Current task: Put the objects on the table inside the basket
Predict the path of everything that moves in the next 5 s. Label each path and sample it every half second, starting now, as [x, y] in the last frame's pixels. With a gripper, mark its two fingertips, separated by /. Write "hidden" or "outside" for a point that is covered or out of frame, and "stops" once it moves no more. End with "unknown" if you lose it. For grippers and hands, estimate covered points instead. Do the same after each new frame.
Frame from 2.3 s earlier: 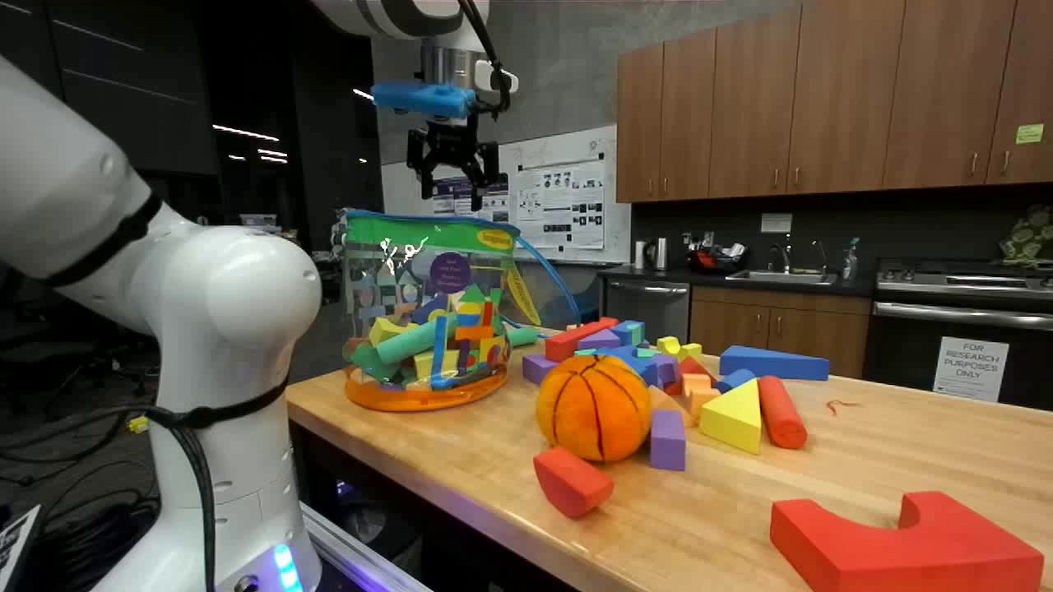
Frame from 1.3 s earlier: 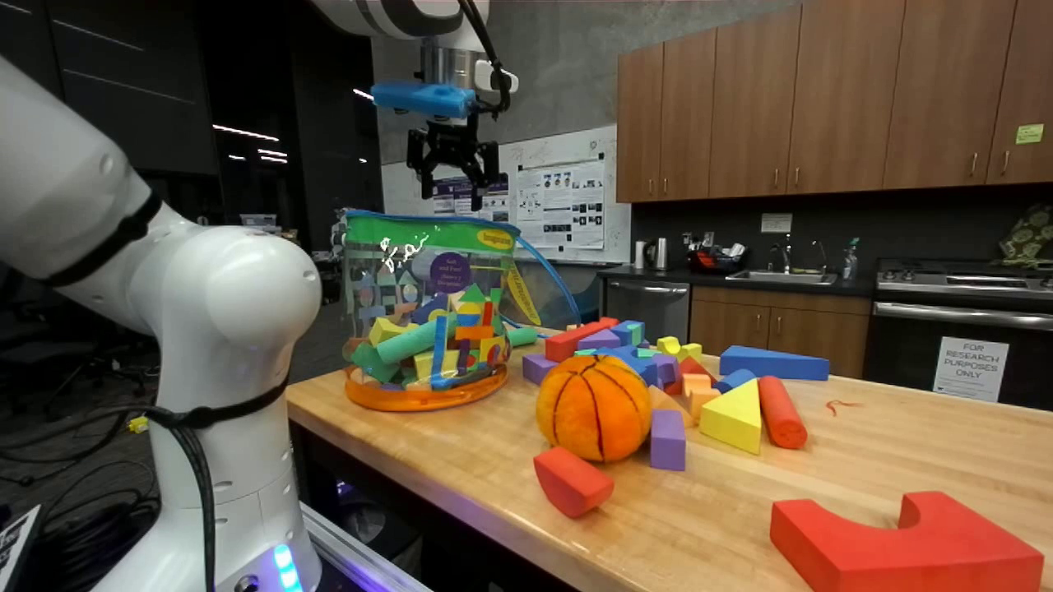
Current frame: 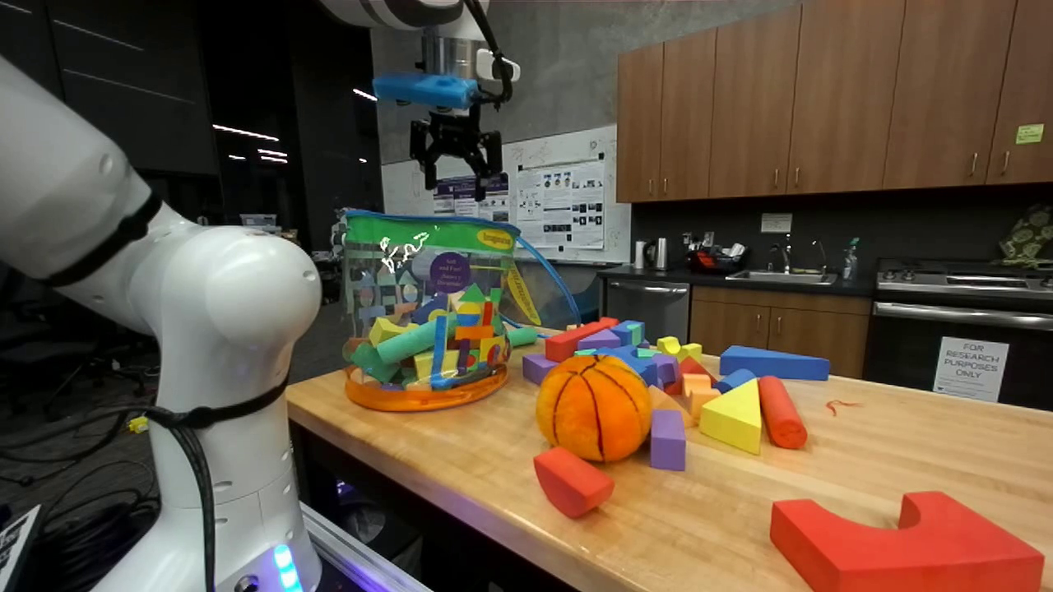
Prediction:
gripper: [479, 201]/[433, 190] [512, 142]/[468, 126] [576, 121]/[533, 102] [646, 125]/[601, 106] [663, 128]/[617, 110] [663, 128]/[617, 109] [682, 159]/[636, 139] [679, 222]/[635, 204] [659, 256]/[617, 242] [662, 256]/[620, 242] [679, 275]/[632, 262]

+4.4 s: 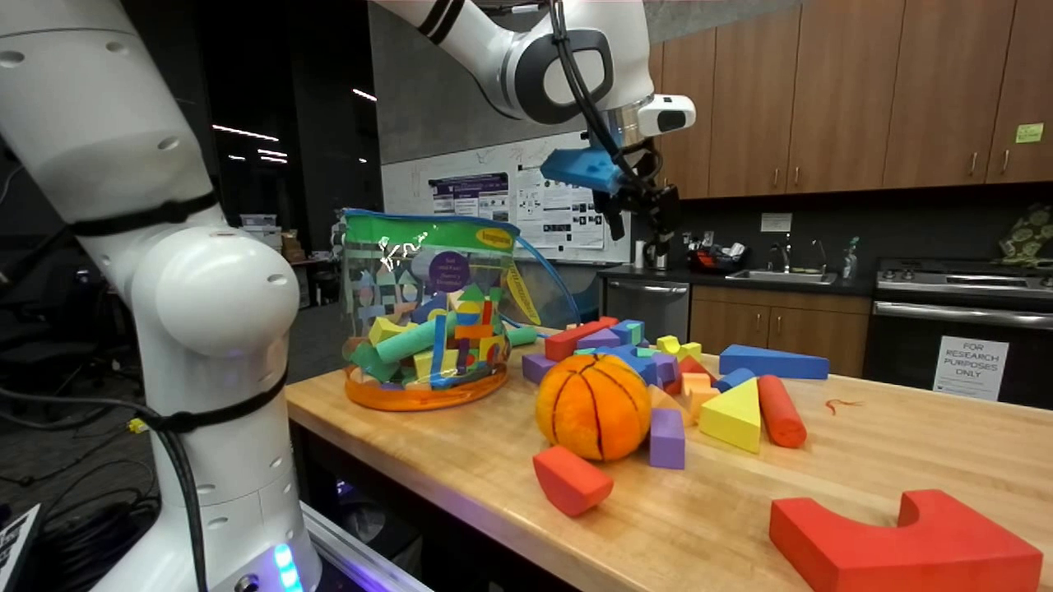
purple foam block: [663, 370] [663, 370] [663, 370] [663, 370] [663, 370] [669, 374] [695, 369] [724, 333] [727, 260] [682, 174] [603, 131]
red foam cylinder: [780, 413] [780, 413] [780, 413] [780, 413] [780, 413] [781, 413] [795, 415] [808, 418] stops
small blue foam block: [737, 383] [737, 383] [737, 383] [737, 383] [737, 383] [742, 384] [767, 387] [787, 390] stops
orange foam block: [698, 388] [698, 388] [698, 388] [698, 388] [698, 388] [700, 391] [721, 390] [737, 386] stops
gripper: [662, 255]/[620, 241] [673, 266]/[628, 253] [687, 319]/[640, 303] [676, 340]/[631, 325] [683, 362]/[637, 348] [696, 387]/[651, 371] [706, 379]/[685, 373] [733, 338]/[713, 334] [739, 266]/[717, 267] [693, 168]/[673, 174] [603, 126]/[586, 134]

